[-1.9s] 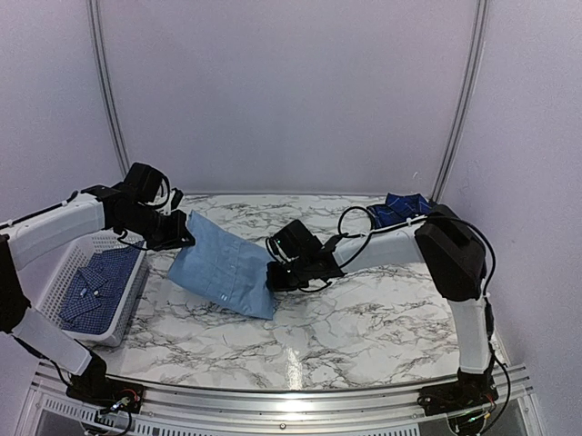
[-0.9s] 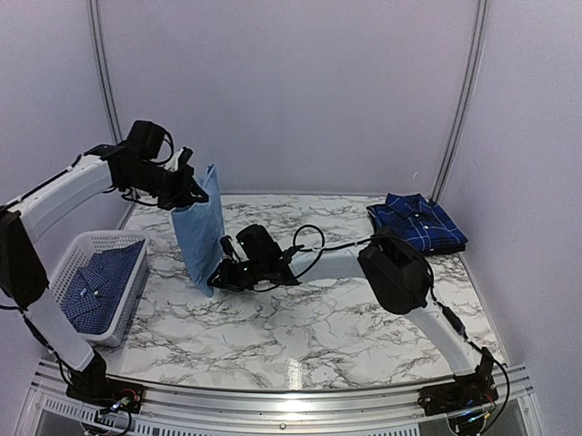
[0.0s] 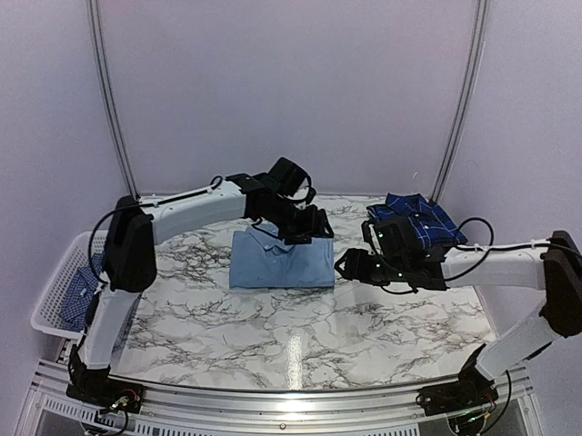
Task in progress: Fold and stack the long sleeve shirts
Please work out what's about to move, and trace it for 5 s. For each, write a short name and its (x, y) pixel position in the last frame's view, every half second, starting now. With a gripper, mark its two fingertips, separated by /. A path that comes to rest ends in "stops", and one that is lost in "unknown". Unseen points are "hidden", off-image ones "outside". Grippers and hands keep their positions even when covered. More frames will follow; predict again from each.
light blue shirt: (282, 259) (282, 259) (283, 260) (289, 265) (292, 267) (284, 270) (270, 281) (263, 288) stops
robot's left gripper: (310, 241)/(331, 236) (223, 250)/(243, 243) (224, 261)/(243, 253) (225, 263)/(243, 256) (231, 291)/(243, 286) (239, 294)/(239, 294) (212, 325)/(215, 324) (198, 270)/(211, 266) (207, 267)/(216, 263) (215, 264)/(216, 264) (216, 264)/(216, 264)
robot's right gripper: (336, 265)/(355, 270) (323, 268)/(333, 269) (326, 277)/(333, 277) (342, 295)/(342, 295) (340, 295)/(340, 295) (334, 296)/(334, 296) (316, 313)/(318, 312) (311, 261)/(319, 261) (302, 260)/(309, 260) stops

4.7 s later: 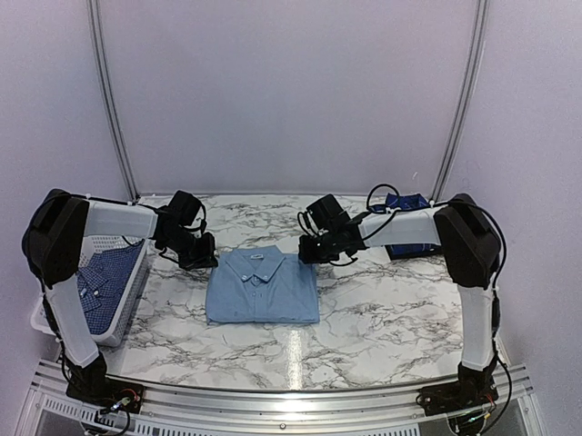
light blue shirt: (263, 288) (263, 287) (263, 286) (264, 284) (268, 283) (269, 283) (269, 283) (261, 278) (228, 264) stops
robot's left gripper: (216, 264)/(216, 264) (216, 264)/(216, 264) (219, 259)/(219, 259) (225, 252)/(225, 252) (224, 253)/(234, 250) (220, 239)/(225, 238) (237, 260)/(237, 260) (228, 252)/(231, 250) (197, 227)/(202, 224) (192, 225)/(201, 220) (193, 231)/(203, 225)
robot's right gripper: (301, 256)/(307, 256) (304, 258)/(309, 258) (305, 259)/(305, 259) (310, 245)/(310, 245) (322, 258)/(322, 258) (324, 259)/(331, 259) (282, 265)/(293, 263) (279, 278)/(293, 275) (238, 259)/(253, 258) (270, 235)/(291, 234) (349, 241)/(374, 241)

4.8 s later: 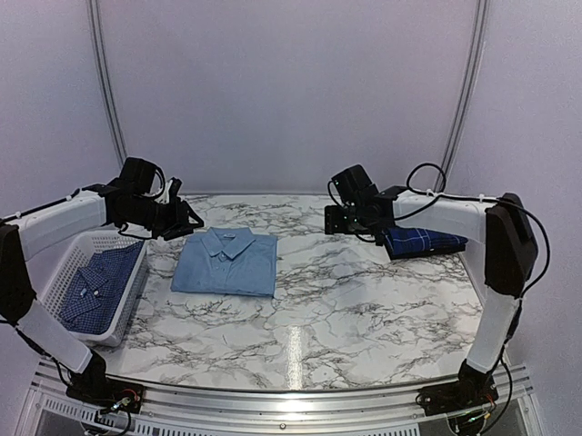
dark blue plaid shirt: (416, 223) (416, 223) (416, 223) (416, 223) (415, 226) (393, 248) (358, 267) (358, 269) (360, 271) (362, 272) (357, 273)
robot's left gripper: (193, 230)/(203, 224) (193, 231)/(203, 225) (193, 233)/(204, 226) (194, 233)/(204, 227) (194, 234)/(204, 228) (196, 239)/(206, 233) (196, 241)/(206, 235) (197, 243)/(208, 237) (199, 249)/(209, 243) (196, 249)/(207, 243) (183, 254)/(196, 248)
robot's right gripper: (328, 224)/(352, 224) (380, 251)/(402, 253) (387, 249)/(401, 253) (390, 253)/(397, 255) (395, 256)/(395, 256) (367, 280)/(367, 280) (315, 299)/(319, 300) (325, 266)/(336, 268) (369, 287)/(377, 288) (333, 264)/(345, 264) (307, 279)/(323, 277)

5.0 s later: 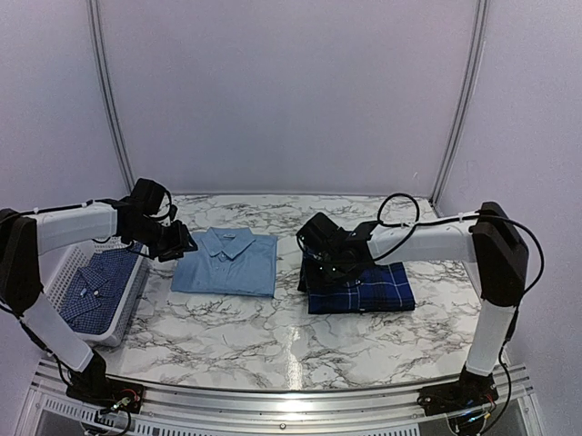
light blue shirt: (226, 263) (226, 263) (227, 263) (228, 262) (230, 262) (239, 245) (290, 245) (355, 255) (366, 261) (367, 266) (366, 268)
robot's left gripper: (183, 254)/(196, 248) (177, 251)/(192, 245) (175, 261)/(192, 257) (189, 263)/(197, 261) (199, 258)/(199, 258) (204, 236)/(204, 236) (250, 223)/(250, 223) (324, 245)/(324, 245) (333, 246)/(333, 246) (321, 265)/(331, 261) (304, 260)/(313, 257)
robot's right gripper: (307, 279)/(323, 277) (267, 260)/(285, 259) (265, 263)/(283, 263) (256, 263)/(269, 262) (263, 255)/(263, 255) (264, 233)/(264, 233) (310, 217)/(310, 217) (379, 235)/(379, 235) (397, 240)/(397, 240) (396, 253)/(411, 253) (391, 237)/(410, 237)

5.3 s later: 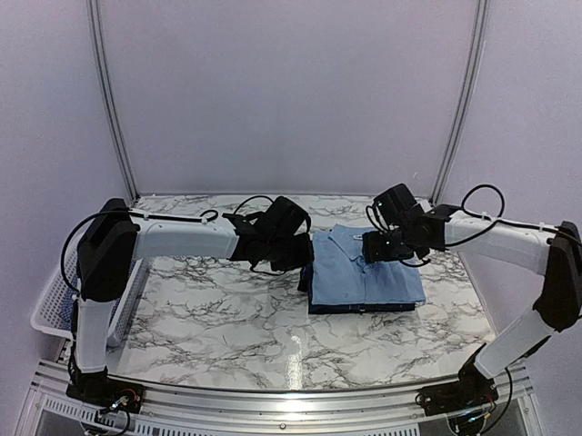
light blue shirt: (366, 268) (366, 268) (366, 268) (366, 268) (366, 268) (365, 267) (363, 264) (347, 251) (317, 226) (294, 208) (285, 204)
dark blue plaid shirt: (356, 273) (356, 273) (356, 273) (356, 273) (356, 273) (356, 273) (356, 270) (341, 257) (312, 234) (290, 216) (282, 210)
robot's left gripper: (305, 259)/(312, 257) (300, 257)/(306, 255) (259, 237)/(274, 232) (221, 231)/(245, 222) (212, 233)/(243, 223) (213, 234)/(244, 224) (213, 237)/(245, 227) (212, 238)/(244, 228) (210, 236)/(241, 225) (207, 234)/(238, 223) (204, 235)/(235, 224)
robot's right gripper: (363, 251)/(387, 249) (351, 269)/(378, 265) (313, 257)/(347, 250) (259, 260)/(292, 254) (274, 268)/(308, 262) (324, 329)/(361, 321) (359, 321)/(394, 319) (348, 293)/(380, 287) (316, 258)/(345, 249) (291, 244)/(320, 242) (270, 237)/(298, 240)

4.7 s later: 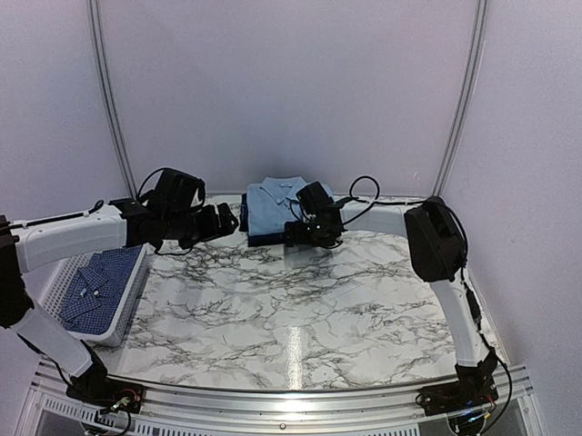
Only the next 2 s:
light blue shirt: (291, 206) (280, 202) stops
dark blue plaid shirt: (287, 213) (278, 208) stops
robot's left gripper: (205, 234)/(237, 223) (201, 234)/(232, 222) (197, 231)/(228, 221) (191, 217)/(224, 210) (186, 210)/(219, 203)
robot's right gripper: (286, 242)/(315, 242) (267, 236)/(295, 240) (279, 237)/(308, 239) (310, 201)/(344, 203) (357, 183)/(392, 188)

